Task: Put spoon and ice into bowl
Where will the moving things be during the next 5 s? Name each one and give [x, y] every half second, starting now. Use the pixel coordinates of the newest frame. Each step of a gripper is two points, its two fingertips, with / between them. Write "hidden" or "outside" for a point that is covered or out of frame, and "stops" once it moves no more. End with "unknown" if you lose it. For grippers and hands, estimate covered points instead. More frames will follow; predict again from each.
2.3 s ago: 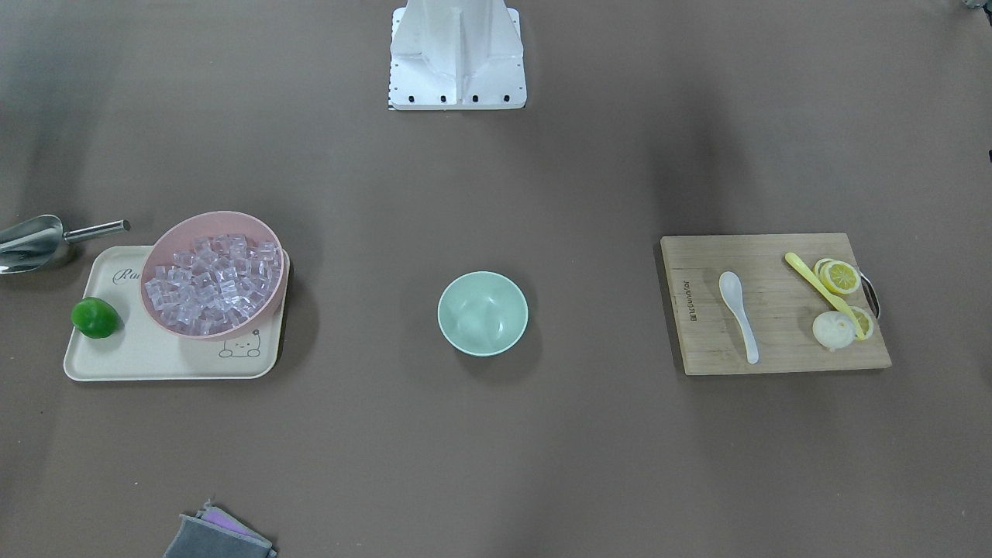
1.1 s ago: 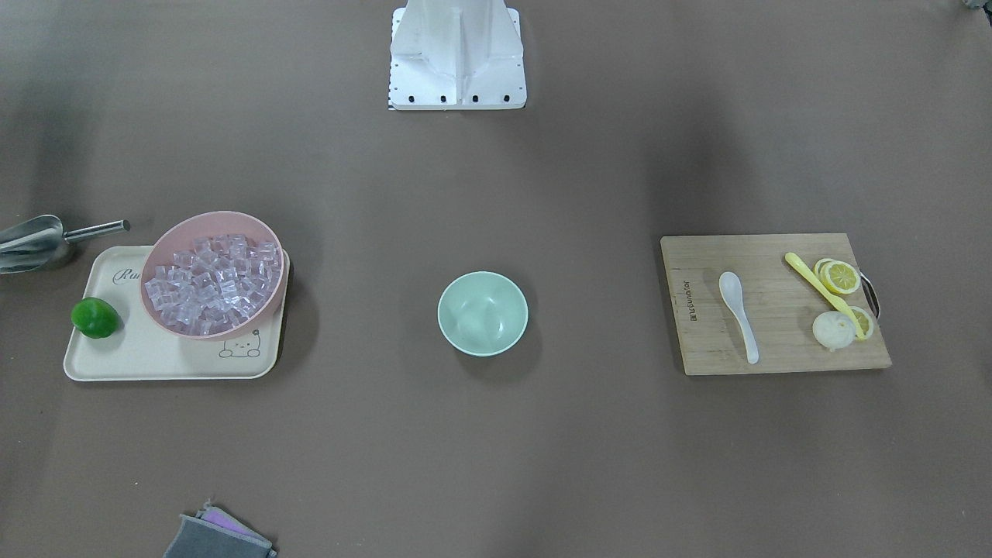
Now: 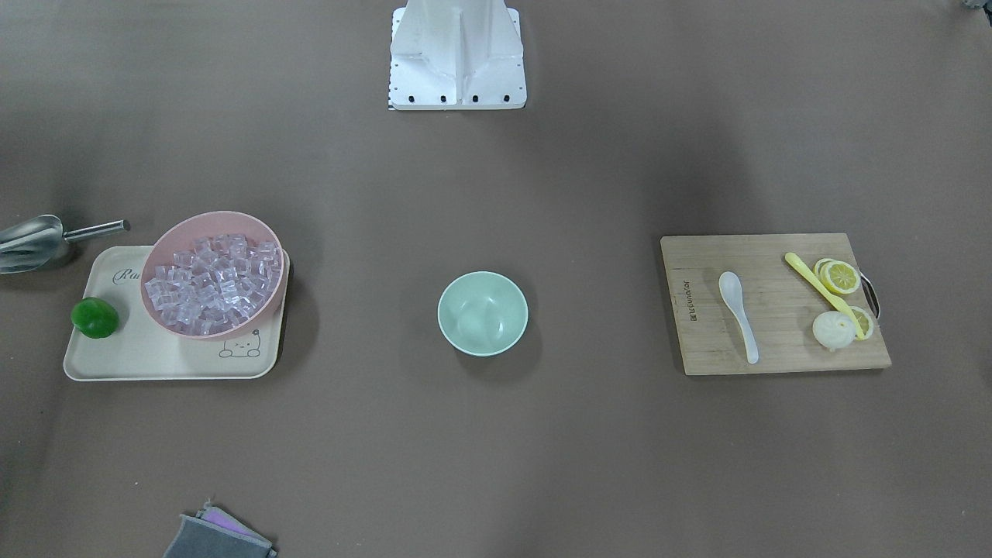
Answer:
white spoon: [738, 312] [738, 312] [738, 312] [738, 312] [738, 312] [738, 312] [721, 310] [657, 304] [593, 297] [543, 298] [509, 307]
robot's left gripper: outside [957, 251]/[900, 225] [873, 286]/[816, 274] [799, 316]/[743, 314] [784, 334]/[733, 336] [765, 342]/[728, 344] [747, 345]/[737, 345] [724, 340]/[715, 341] [635, 335]/[628, 337] [563, 329]/[555, 332] [536, 333]/[528, 337]
robot's right gripper: outside [34, 227]/outside [175, 259]/[100, 260] [193, 267]/[122, 261] [196, 267]/[125, 261] [198, 267]/[127, 260] [198, 266]/[127, 260] [198, 267]/[127, 260] [194, 269]/[123, 263] [213, 266]/[144, 264] [228, 262]/[162, 260]

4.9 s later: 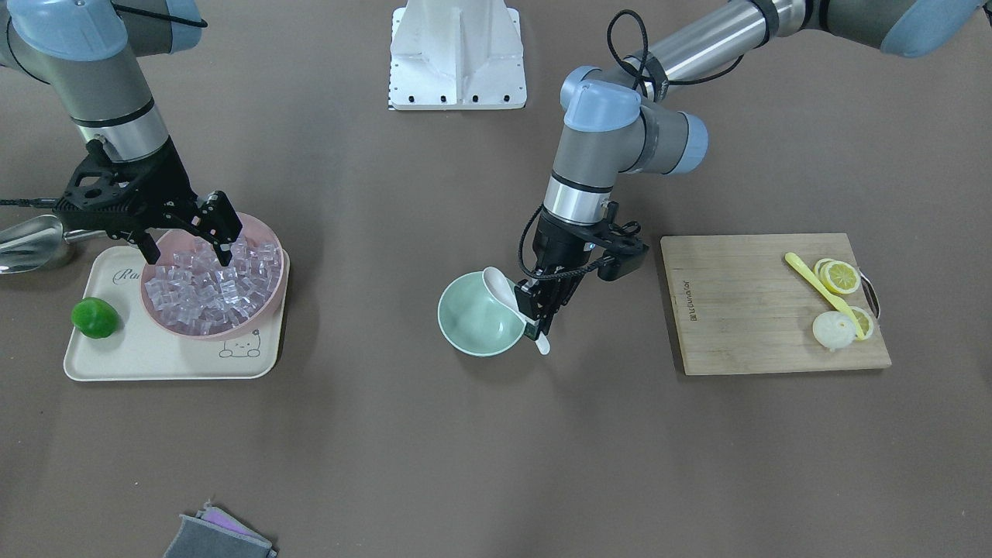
white spoon: [511, 304] [499, 324] stops
clear ice cube: [229, 290] [229, 290] [229, 290] [229, 290] [229, 290] [229, 290] [229, 290] [248, 281] [299, 275] [370, 285] [444, 298]
robot's left gripper: [539, 334]/[532, 338] [537, 325]/[518, 331] [619, 292]/[567, 291] [746, 286]/[690, 275] [767, 284]/[711, 273] [769, 285]/[713, 275] [770, 286]/[714, 276] [779, 282]/[723, 270] [917, 281]/[851, 266] outside outside
robot's right gripper: [225, 263]/[158, 261] [239, 260]/[174, 258] [239, 267]/[177, 264] [234, 286]/[182, 282] [240, 289]/[195, 285] [248, 294]/[209, 291] [241, 294]/[223, 293] [259, 288]/[240, 287] [306, 279]/[288, 278] [380, 295]/[364, 291] [454, 311]/[438, 305]

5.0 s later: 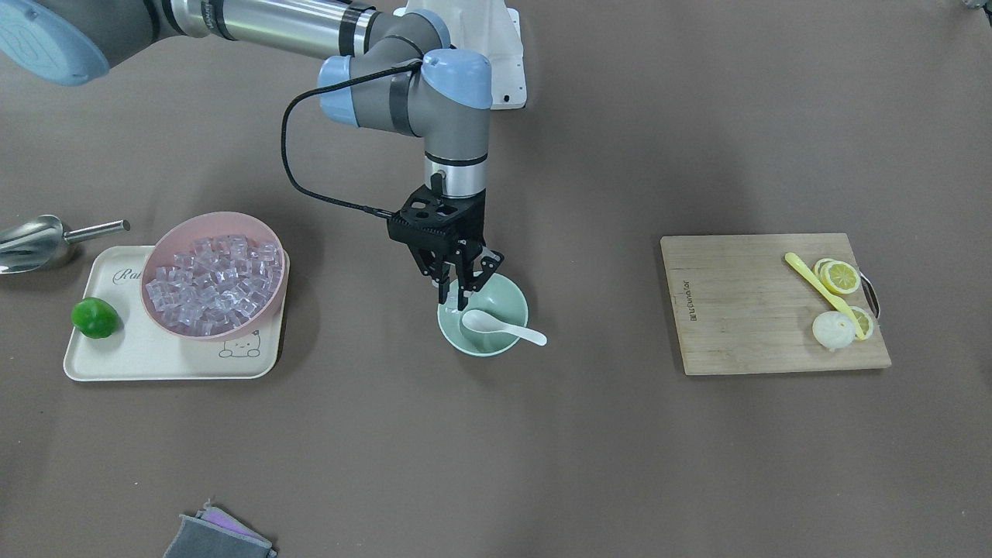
clear ice cube: [451, 299] [485, 313] [492, 312] stops
robot's right gripper: [459, 310]/[443, 305] [489, 301]/[462, 293] [495, 309]/[439, 293] [402, 340]/[339, 328] [229, 315]/[153, 311] [23, 256]/outside outside outside outside outside outside

